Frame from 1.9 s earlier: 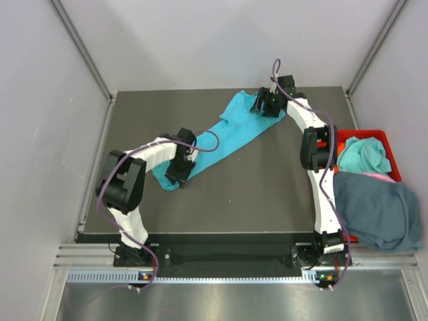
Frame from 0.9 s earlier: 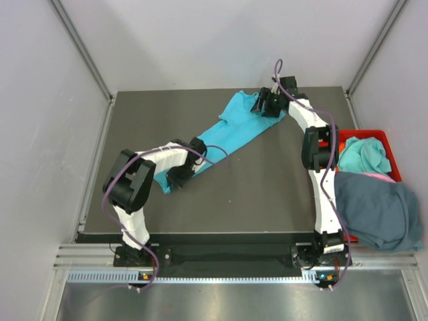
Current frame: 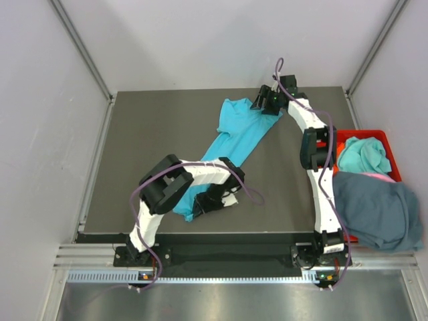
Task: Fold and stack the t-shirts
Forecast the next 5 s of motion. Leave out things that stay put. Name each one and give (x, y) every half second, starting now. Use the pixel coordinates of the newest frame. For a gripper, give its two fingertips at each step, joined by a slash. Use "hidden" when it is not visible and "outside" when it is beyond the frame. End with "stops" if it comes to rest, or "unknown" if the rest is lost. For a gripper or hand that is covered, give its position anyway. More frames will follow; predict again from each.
turquoise t-shirt: (229, 152) (228, 157) (227, 159) (227, 159) (227, 159) (227, 159) (227, 159) (227, 159) (222, 153) (216, 149) (215, 148)
robot's left gripper: (194, 218)/(194, 218) (211, 220)/(213, 225) (237, 174)/(244, 186) (207, 135)/(216, 136) (213, 125)/(220, 122) (219, 124)/(225, 121) (226, 124)/(230, 122) (229, 125)/(229, 125) (218, 120)/(218, 120) (200, 115)/(206, 112) (195, 141)/(203, 138)
robot's right gripper: (251, 109)/(262, 113) (250, 107)/(260, 111) (260, 105)/(271, 109) (260, 120)/(272, 124) (263, 125)/(275, 128) (266, 129)/(279, 131) (268, 132)/(281, 134) (269, 132)/(282, 134) (269, 133)/(283, 134) (268, 133)/(281, 134) (251, 121)/(260, 126)

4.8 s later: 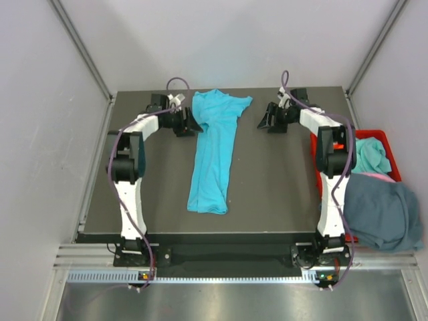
robot's left gripper: (196, 134)/(204, 131) (210, 158)/(217, 159) (220, 188)/(225, 190) (224, 201)/(228, 203) (226, 207)/(231, 210) (231, 215)/(236, 219) (231, 214)/(236, 219) (232, 214)/(236, 220) (236, 208)/(240, 213) stops
robot's right gripper: (257, 129)/(267, 132) (244, 111)/(251, 117) (241, 108)/(244, 115) (241, 99)/(245, 107) (245, 98)/(253, 101) (246, 101)/(255, 102) (228, 101)/(237, 102) (238, 100)/(249, 103) (238, 97)/(250, 96) (219, 107)/(230, 100) (233, 97)/(245, 98)

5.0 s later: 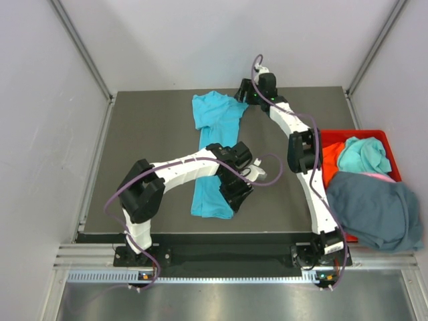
turquoise t-shirt: (217, 152) (217, 152) (218, 151) (219, 149) (220, 148) (220, 148) (220, 148) (220, 149) (220, 151) (221, 149) (222, 142)
robot's left gripper: (233, 207)/(237, 213) (233, 207)/(237, 213) (233, 208)/(237, 213) (234, 194)/(241, 206) (188, 169)/(201, 170) (191, 184)/(204, 179) (192, 196)/(204, 190) (197, 201)/(206, 195) (200, 204)/(200, 204) (201, 203)/(201, 203) (207, 180)/(207, 180)
robot's right gripper: (234, 98)/(246, 99) (237, 106)/(240, 107) (240, 104)/(241, 104) (240, 98)/(248, 100) (251, 127)/(260, 131) (233, 170)/(240, 175) (228, 189)/(236, 194) (224, 196)/(230, 200) (223, 204)/(228, 206) (230, 208)/(230, 208) (245, 184)/(245, 184)

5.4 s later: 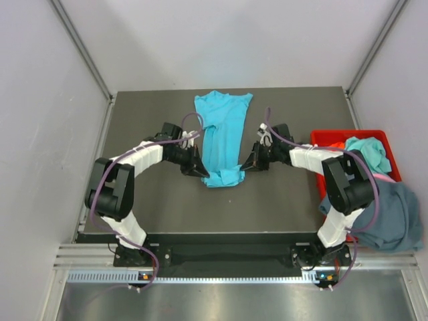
turquoise t-shirt: (223, 136) (222, 132) (222, 127) (223, 124) (223, 124) (223, 124) (223, 124) (223, 124) (223, 124) (223, 122) (220, 126)
robot's left gripper: (209, 176)/(209, 176) (209, 162)/(209, 162) (209, 139)/(209, 139) (208, 134)/(208, 134) (206, 122)/(210, 121) (199, 148)/(208, 145) (203, 162)/(211, 157) (206, 164)/(212, 159) (209, 162)/(209, 162) (207, 151)/(207, 151) (205, 135)/(205, 135)
robot's right gripper: (241, 169)/(241, 169) (234, 152)/(234, 152) (238, 136)/(238, 136) (235, 129)/(235, 129) (241, 128)/(244, 129) (240, 144)/(246, 147) (234, 158)/(241, 162) (229, 162)/(234, 165) (234, 164)/(234, 164) (239, 153)/(239, 153) (241, 135)/(242, 135)

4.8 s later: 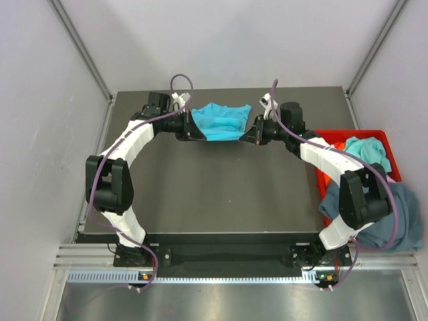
turquoise t-shirt: (221, 122) (217, 134) (216, 142) (216, 139) (216, 137) (216, 137) (216, 137) (218, 137) (217, 138) (187, 142) (148, 144)
robot's left gripper: (205, 139)/(205, 139) (203, 135)/(203, 135) (206, 138)/(206, 138) (208, 126)/(208, 126) (201, 125)/(207, 124) (186, 135)/(197, 131) (186, 148)/(195, 142) (197, 138)/(203, 131) (211, 140)/(212, 139) (173, 142)/(175, 142) (128, 143)/(130, 143)
robot's right gripper: (241, 138)/(241, 138) (242, 134)/(242, 134) (236, 135)/(236, 135) (235, 122)/(235, 122) (234, 118)/(240, 119) (234, 122)/(240, 123) (226, 134)/(235, 136) (225, 139)/(234, 141) (225, 139)/(234, 140) (241, 125)/(254, 120) (252, 127)/(267, 123)

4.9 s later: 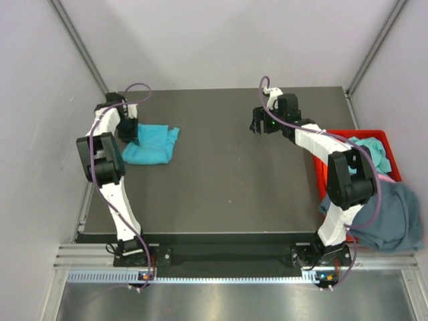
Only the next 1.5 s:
turquoise t-shirt: (150, 144) (138, 141) (126, 137) (119, 135)
robot's left gripper: (135, 145)/(138, 145) (107, 140)/(109, 140) (99, 135)/(109, 136) (92, 109)/(115, 105)
robot's right gripper: (252, 127)/(266, 124) (255, 127)/(270, 123) (258, 125)/(274, 122) (275, 119)/(297, 119)

